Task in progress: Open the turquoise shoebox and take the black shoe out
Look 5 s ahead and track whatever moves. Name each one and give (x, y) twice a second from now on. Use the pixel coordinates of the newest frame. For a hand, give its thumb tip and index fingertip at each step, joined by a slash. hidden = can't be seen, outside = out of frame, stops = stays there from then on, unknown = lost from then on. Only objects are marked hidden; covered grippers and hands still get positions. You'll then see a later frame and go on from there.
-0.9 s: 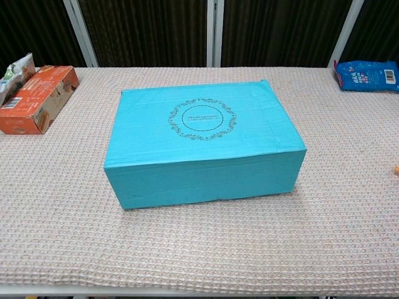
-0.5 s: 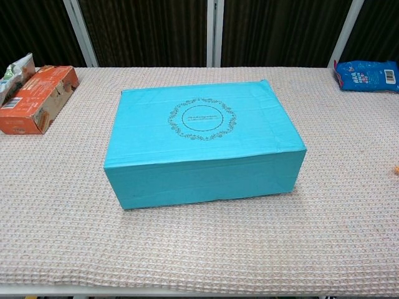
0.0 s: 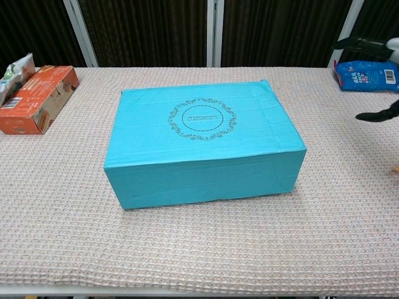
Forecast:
turquoise shoebox: (203, 143) (194, 145) (167, 150) (164, 144) (156, 120) (163, 108) (170, 111) (172, 126) (172, 132) stops
right robot hand: (356, 116)/(333, 46) (281, 132)/(243, 70) (259, 158)/(215, 94) (252, 143)/(214, 90) (251, 109)/(236, 65) (254, 68)/(257, 49) (244, 37)/(256, 38) (246, 40)/(262, 12) (216, 96)/(192, 48) (178, 142)/(130, 101) (164, 150)/(127, 124)

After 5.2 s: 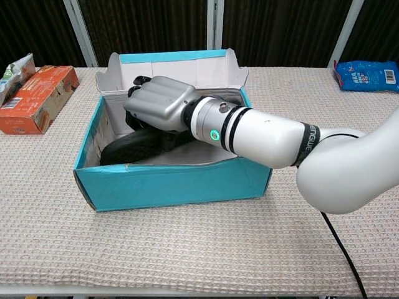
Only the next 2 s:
black shoe: (170, 130) (158, 95) (276, 12) (342, 74) (319, 84)
right robot hand: (163, 149)/(133, 128) (156, 110)/(127, 80) (251, 15)/(240, 0) (318, 82)/(314, 50) (322, 119)/(297, 54)

